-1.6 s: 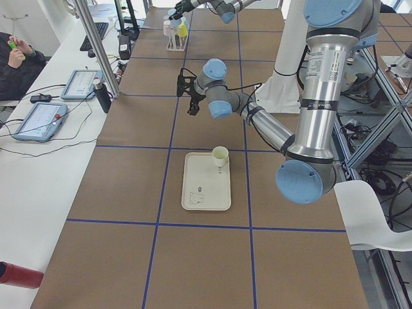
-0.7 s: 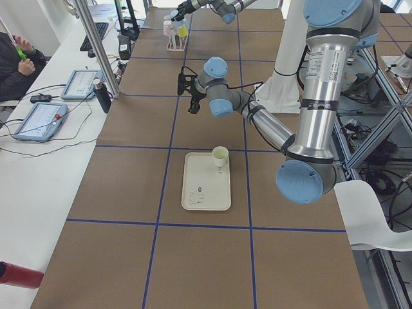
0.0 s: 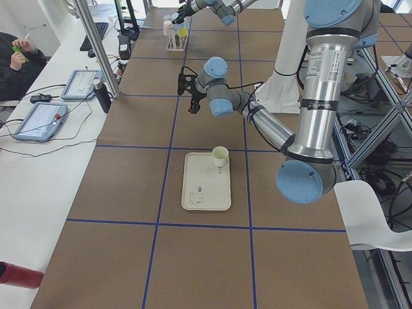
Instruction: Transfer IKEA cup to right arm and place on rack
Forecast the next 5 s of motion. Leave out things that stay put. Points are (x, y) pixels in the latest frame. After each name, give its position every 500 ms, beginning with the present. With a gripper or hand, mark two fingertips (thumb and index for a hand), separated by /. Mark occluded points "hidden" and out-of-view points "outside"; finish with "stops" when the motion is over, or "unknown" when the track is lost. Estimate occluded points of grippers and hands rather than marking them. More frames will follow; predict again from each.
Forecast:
light blue cup: (178, 21) (178, 22) (179, 23) (179, 24) (180, 26) (181, 27) (181, 27) (181, 28) (182, 32) stops
green-handled grabber stick: (23, 44) (22, 42) (21, 40) (18, 36) (15, 31) (18, 31) (19, 34) (18, 36) (11, 39) (9, 38) (12, 33)
hand (lower) on the left: (19, 53)/(24, 57) (20, 55)/(25, 59) (20, 56)/(25, 60) (22, 59)/(28, 62) (25, 61)/(30, 64) (23, 62)/(29, 65) (20, 61)/(26, 64) (18, 59)/(23, 62) (19, 59)/(24, 62) (20, 58)/(26, 62) (22, 58)/(28, 61)
robot's right gripper: (173, 23)/(175, 17) (174, 24)/(176, 18) (175, 25)/(176, 18) (175, 26)/(176, 19) (176, 28)/(177, 21) (176, 28)/(177, 22) (176, 28)/(177, 22) (176, 29)/(177, 22) stops

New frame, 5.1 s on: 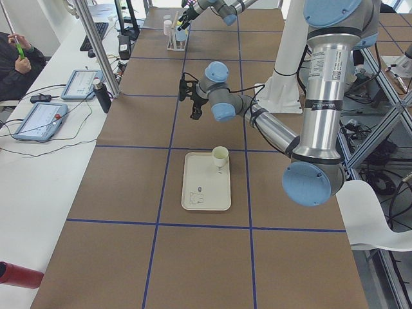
pale cream cup: (220, 156) (220, 156) (220, 156) (220, 156) (220, 156) (220, 156) (220, 156) (220, 156) (220, 156) (204, 145) (183, 130)
green-handled grabber stick: (13, 32) (20, 34) (26, 34) (27, 32) (28, 30) (26, 29) (22, 29) (17, 30) (10, 34) stops
robot's left gripper: (192, 117)/(192, 101) (200, 132)/(203, 116) (209, 144)/(213, 128) (210, 156)/(215, 140) (210, 163)/(215, 148) (211, 165)/(215, 152) (214, 167)/(218, 154) (217, 163)/(219, 158) (219, 161)/(219, 160) (208, 161)/(208, 161) (183, 147)/(183, 146)
robot's right gripper: (179, 30)/(180, 22) (181, 28)/(182, 22) (183, 28)/(184, 26) (184, 29)/(186, 31) (185, 31)/(188, 34) (186, 31)/(188, 34) (186, 32)/(188, 35) (186, 32)/(188, 35) (186, 32)/(188, 35) (186, 32)/(188, 35) (188, 34)/(190, 38)

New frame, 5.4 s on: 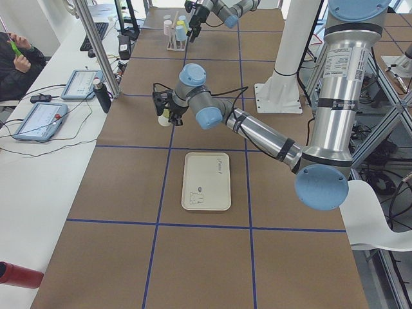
pale cream cup: (165, 118) (163, 98) (166, 81) (175, 64) (179, 58) (183, 54) (186, 50) (187, 48) (189, 47) stops
green-handled grabber stick: (9, 37) (10, 33) (8, 34) (9, 30) (11, 29) (13, 29) stops
robot's left gripper: (171, 122)/(170, 122) (169, 106)/(169, 105) (168, 91)/(168, 90) (180, 71)/(180, 70) (193, 57)/(193, 57) (193, 55)/(192, 54) (193, 55)/(192, 55) (194, 53)/(193, 53) (196, 52)/(196, 51) stops
robot's right gripper: (188, 36)/(191, 42) (187, 38)/(190, 45) (188, 37)/(191, 48) (188, 34)/(192, 47) (187, 34)/(190, 48) (186, 34)/(189, 48) (185, 36)/(188, 50) stops

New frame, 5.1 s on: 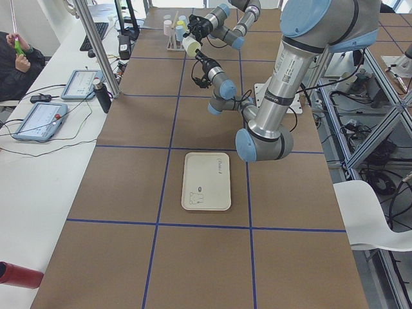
pale cream cup: (191, 46) (192, 46) (191, 46) (189, 43) (178, 41) (167, 38) (163, 26) (160, 15) (163, 19) (166, 23) (168, 26)
robot's left gripper: (197, 51)/(197, 50) (197, 50)/(197, 50) (198, 51)/(197, 50) (203, 55)/(194, 47) (202, 57)/(194, 47) (198, 60)/(193, 47) (197, 60)/(192, 44) (199, 64)/(196, 46) (200, 69)/(198, 52) stops
robot's right gripper: (184, 37)/(187, 52) (184, 39)/(187, 52) (183, 40)/(186, 51) (182, 38)/(184, 49) (172, 33)/(174, 43) (161, 34)/(163, 38) (154, 22)/(158, 21) (155, 12)/(158, 7) (157, 17)/(160, 11) (161, 23)/(164, 17) (163, 26)/(165, 21)

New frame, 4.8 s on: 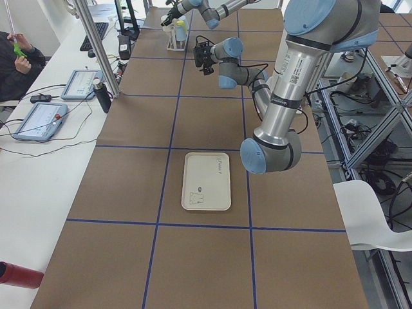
robot's left gripper: (201, 70)/(198, 53) (201, 70)/(198, 52) (201, 68)/(199, 51) (202, 68)/(199, 51) (202, 68)/(199, 50) (202, 66)/(200, 49) (199, 68)/(198, 50) (193, 79)/(195, 62) (180, 104)/(187, 87) (163, 140)/(175, 125) (147, 180)/(162, 165)
robot's right gripper: (162, 25)/(165, 20) (163, 27)/(165, 21) (163, 26)/(165, 21) (163, 27)/(165, 21) (164, 28)/(167, 21) (164, 26)/(166, 19) (167, 11)/(168, 4) (180, 5)/outside (193, 6)/outside (195, 8)/(194, 2) (196, 9)/(196, 2)

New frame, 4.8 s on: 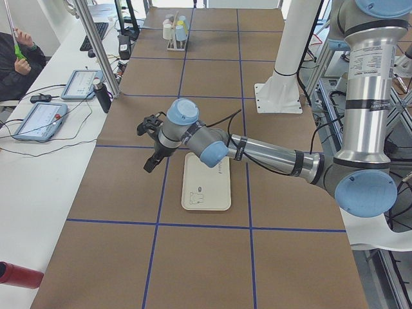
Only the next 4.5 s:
robot's left gripper: (150, 169)/(164, 155) (146, 195)/(160, 178) (147, 206)/(160, 188) (149, 208)/(162, 190) (151, 211)/(166, 193) (152, 211)/(166, 194) (153, 213)/(167, 195) (158, 214)/(171, 196) (161, 217)/(173, 198) (167, 217)/(178, 196)
robot's right gripper: (196, 8)/(195, 2) (197, 8)/(196, 2) (199, 9)/(198, 3) (201, 9)/(201, 3) (200, 9)/(201, 3) (202, 6)/(203, 2) (205, 5)/(206, 1) stops

